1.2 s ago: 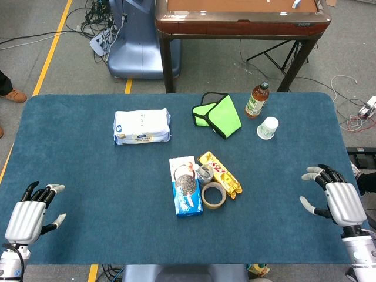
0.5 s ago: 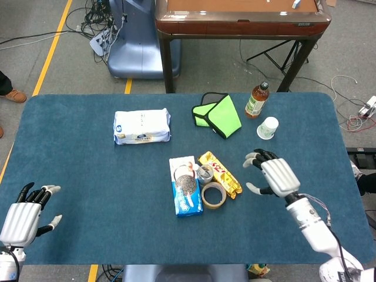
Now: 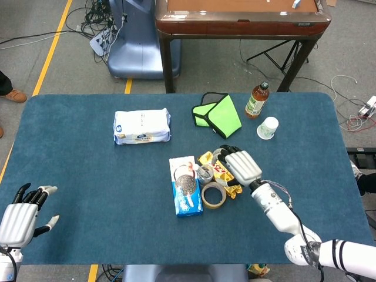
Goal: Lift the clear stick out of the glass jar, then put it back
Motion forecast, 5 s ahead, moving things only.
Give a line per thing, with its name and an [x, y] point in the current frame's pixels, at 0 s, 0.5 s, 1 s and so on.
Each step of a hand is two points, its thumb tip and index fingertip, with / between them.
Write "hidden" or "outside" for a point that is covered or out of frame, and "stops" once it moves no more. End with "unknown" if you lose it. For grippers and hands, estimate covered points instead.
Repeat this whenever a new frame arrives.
clear stick with white cap: [201, 172] [201, 172] [201, 172] [201, 172] [202, 168] [223, 159] [242, 154] [251, 154] [252, 157] [254, 157] [253, 160]
right robot hand: [216, 179]/[213, 163] [207, 177]/[203, 165] [203, 177]/[201, 166] [200, 175]/[200, 165] [201, 171]/[201, 161] [225, 163]/[223, 155] [244, 157]/[242, 149] [252, 158]/[251, 149] [253, 160]/[252, 151] stops

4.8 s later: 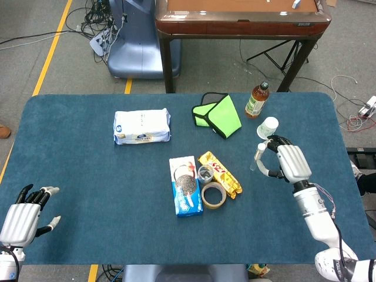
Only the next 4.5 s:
clear stick with white cap: [257, 157] [246, 163] [251, 160] [253, 159] [253, 158] [218, 161] [211, 162] [212, 168] [205, 176] [204, 175]
right robot hand: [258, 160]/[257, 151] [248, 166]/[246, 158] [252, 163]/[251, 154] [254, 162]/[253, 153] [254, 160]/[253, 152] [220, 164]/[217, 155] [212, 166]/[211, 155] [215, 173]/[214, 157] [228, 184]/[227, 152] [276, 186]/[279, 157]

